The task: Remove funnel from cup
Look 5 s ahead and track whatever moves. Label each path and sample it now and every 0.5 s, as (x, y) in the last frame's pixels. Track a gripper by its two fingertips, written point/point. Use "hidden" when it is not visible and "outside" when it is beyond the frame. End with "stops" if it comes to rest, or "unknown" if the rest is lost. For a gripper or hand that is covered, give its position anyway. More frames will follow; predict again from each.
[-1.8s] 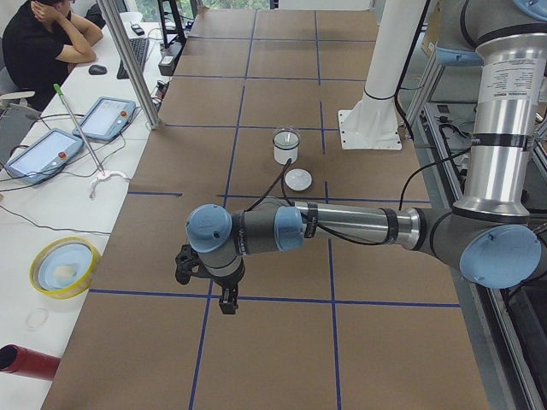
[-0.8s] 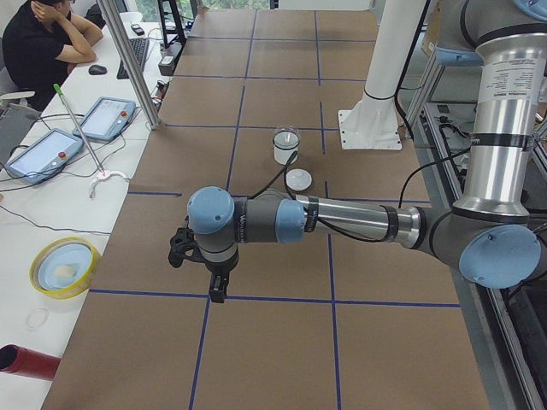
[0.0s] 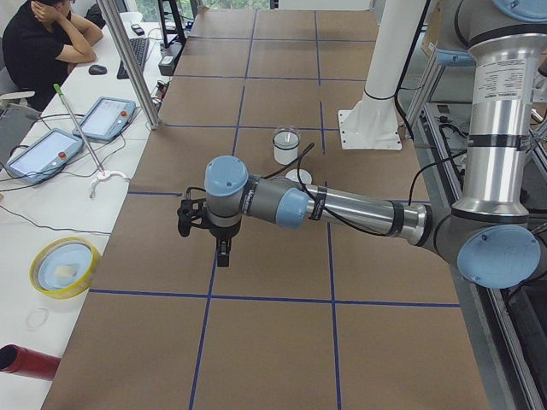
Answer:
clear glass funnel: (286, 139) hidden hidden hidden (286, 139) (286, 139) (286, 139) (284, 132) (278, 124) (250, 121) (229, 125)
robot's left gripper: (227, 239)/(226, 212) (231, 182)/(226, 158) (252, 145)/(243, 127) (270, 132)/(261, 118) (277, 134)/(268, 122) (284, 137)/(275, 126) (284, 136)/(278, 128) (281, 130)/(281, 130) (273, 115)/(273, 114) (244, 102)/(243, 101) (210, 112)/(210, 112)

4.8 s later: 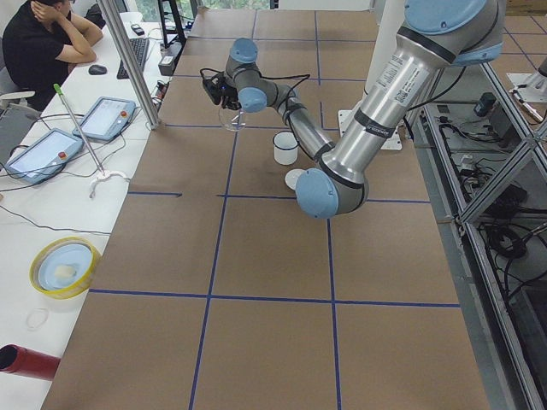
clear glass funnel: (232, 120) (224, 133) (215, 147) (210, 156) stops
robot's left gripper: (226, 108)/(225, 107) (194, 124)/(193, 123) (196, 137)/(196, 137) (200, 142)/(199, 141) (203, 146)/(203, 145) (206, 151)/(201, 143) (226, 151)/(214, 133) (260, 165)/(247, 147) (292, 179)/(276, 166) (303, 182)/(286, 172) (303, 179)/(287, 169)

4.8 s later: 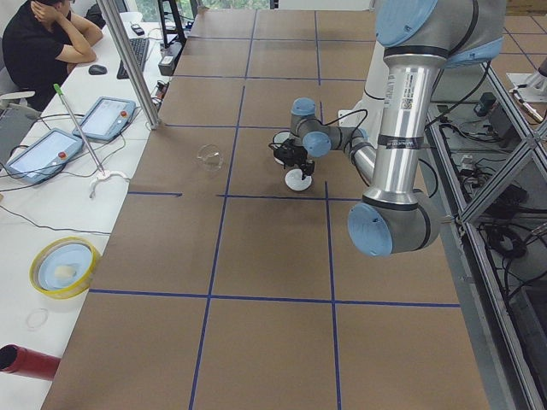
white round lid: (298, 179) (298, 179) (297, 179) (295, 171) (291, 155) (288, 142) (290, 138) stops
robot's left gripper: (303, 180)/(286, 169) (303, 179)/(288, 170) (300, 178)/(291, 173) (299, 175)/(293, 171) (296, 161)/(289, 157) (290, 139)/(283, 135) (290, 134)/(283, 130) stops

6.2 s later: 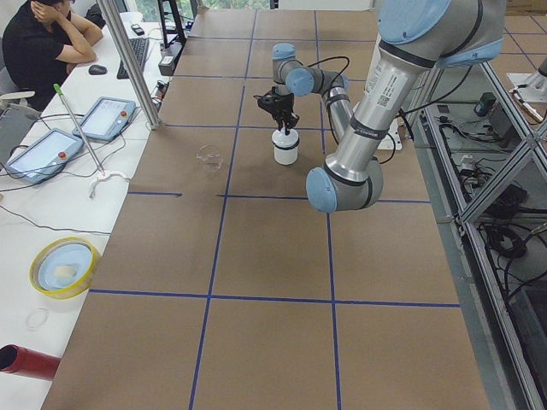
robot's left gripper: (287, 135)/(281, 132) (287, 135)/(281, 132) (287, 136)/(281, 133) (288, 138)/(280, 133) (282, 137)/(270, 126) (256, 163)/(251, 145) (226, 227)/(231, 204) (213, 300)/(224, 270) (220, 312)/(230, 280) (227, 310)/(233, 278) (228, 311)/(233, 279)

